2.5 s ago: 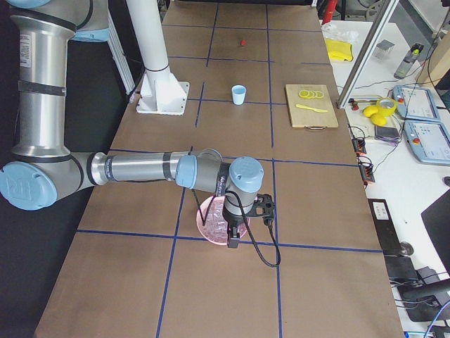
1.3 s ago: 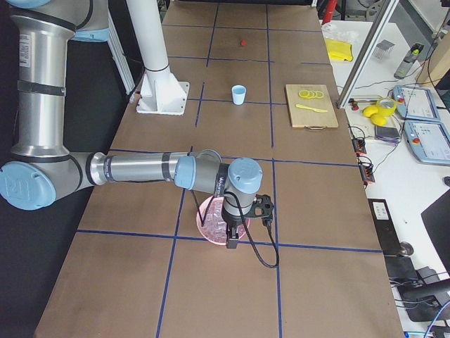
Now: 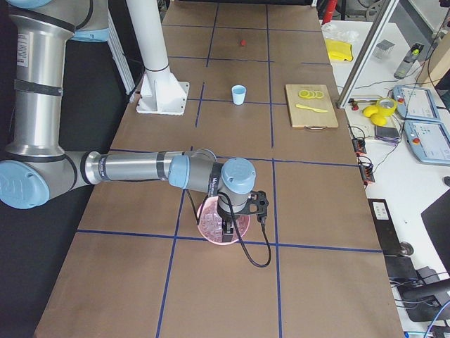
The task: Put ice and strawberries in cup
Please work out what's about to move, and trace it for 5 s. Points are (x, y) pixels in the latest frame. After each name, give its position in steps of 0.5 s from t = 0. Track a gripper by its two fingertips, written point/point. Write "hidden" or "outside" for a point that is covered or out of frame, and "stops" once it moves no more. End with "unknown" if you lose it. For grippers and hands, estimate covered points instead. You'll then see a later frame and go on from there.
clear ice cube: (212, 218) (212, 218) (212, 218) (212, 218) (212, 218) (212, 218) (212, 218) (216, 200) (221, 178) hidden hidden
robot's right gripper: (226, 207)/(225, 232) (221, 203)/(218, 226) (218, 201)/(210, 220) (216, 201)/(208, 220) (217, 204)/(210, 220) (220, 205)/(213, 220) (219, 207)/(214, 217) (220, 204)/(218, 208) (226, 173)/(225, 178) (229, 127)/(227, 131) (233, 92)/(231, 96)

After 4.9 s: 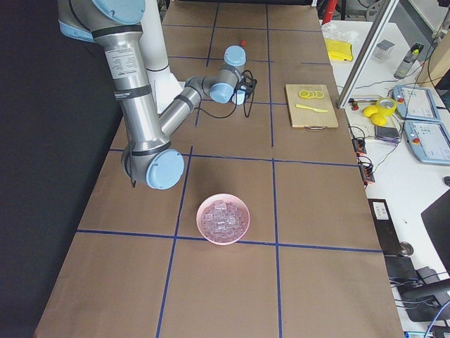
robot's right gripper: (231, 99)/(229, 102) (236, 85)/(234, 88) (240, 81)/(238, 84) (241, 80)/(236, 87) (245, 81)/(238, 91) (246, 112)/(240, 124) (234, 157)/(231, 176) (227, 193)/(227, 213) (224, 206)/(223, 227) (227, 211)/(226, 231) (228, 212)/(227, 229)

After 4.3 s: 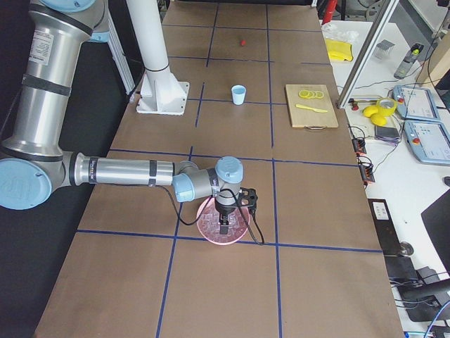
clear ice cube: hidden hidden (224, 230) (223, 226) (223, 221) (223, 205) (224, 157) (226, 109) (230, 88) (233, 81) (233, 84)
robot's right gripper: (225, 212)/(225, 232) (228, 211)/(227, 229) (226, 213)/(225, 230) (223, 215)/(222, 230) (221, 222)/(220, 227) (223, 205)/(222, 210) (228, 149)/(226, 153) (229, 98)/(227, 102) (236, 82)/(233, 85) (239, 83)/(237, 85) (240, 83)/(235, 88)

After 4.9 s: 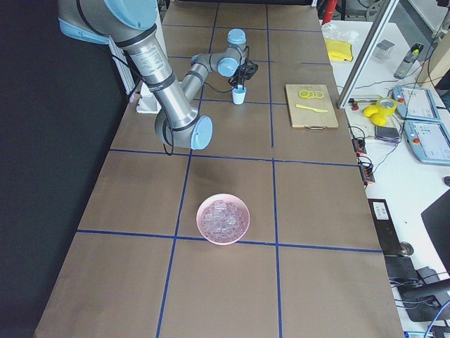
clear ice cube: (235, 225) (235, 225) (235, 225) (235, 225) (235, 225) (235, 225) (235, 225) (235, 224) (236, 220) (237, 216) (237, 201)
robot's right gripper: (239, 84)/(236, 87) (243, 81)/(237, 89) (244, 100)/(238, 110) (233, 149)/(233, 162) (228, 185)/(229, 200) (226, 202)/(226, 218) (230, 209)/(231, 225) (232, 212)/(232, 228) (232, 215)/(232, 227) (232, 217)/(232, 223) (237, 203)/(237, 209)

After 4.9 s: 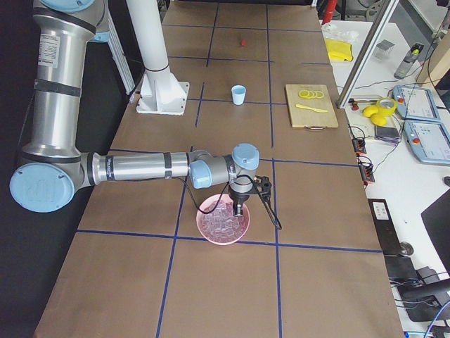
clear ice cube: (238, 213) (234, 166) (231, 119) (230, 92) (231, 87) (232, 82) (232, 84) (233, 85) hidden hidden hidden
robot's left gripper: outside outside outside outside outside outside outside outside (235, 3)/(233, 7) (237, 16)/(236, 22) (238, 30)/(238, 37)
robot's right gripper: (235, 210)/(235, 215) (239, 170)/(239, 175) (238, 116)/(236, 121) (234, 89)/(232, 93) (237, 83)/(235, 86) (238, 83)/(236, 86) (239, 84)/(236, 88) (242, 81)/(237, 88) (244, 97)/(235, 109) (235, 132)/(228, 149) (227, 150)/(222, 168)

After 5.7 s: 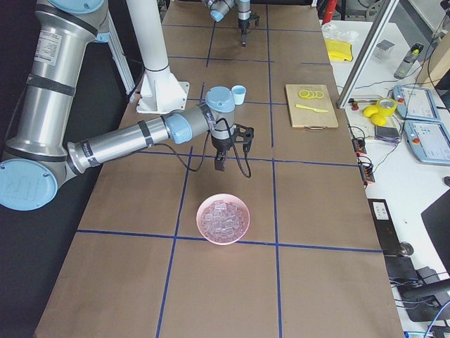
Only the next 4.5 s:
red strawberry: (243, 43) (243, 43) (242, 43) (242, 43) (241, 44) (242, 57) (243, 70) (243, 79) hidden hidden
robot's left gripper: (243, 38)/(243, 45) (242, 38)/(242, 45) (242, 40)/(242, 46) (242, 43)/(242, 45) (241, 43)/(241, 45) (238, 55)/(239, 57) (238, 71)/(239, 73) (241, 80)/(242, 82) (240, 81)/(241, 84) (238, 80)/(240, 85)

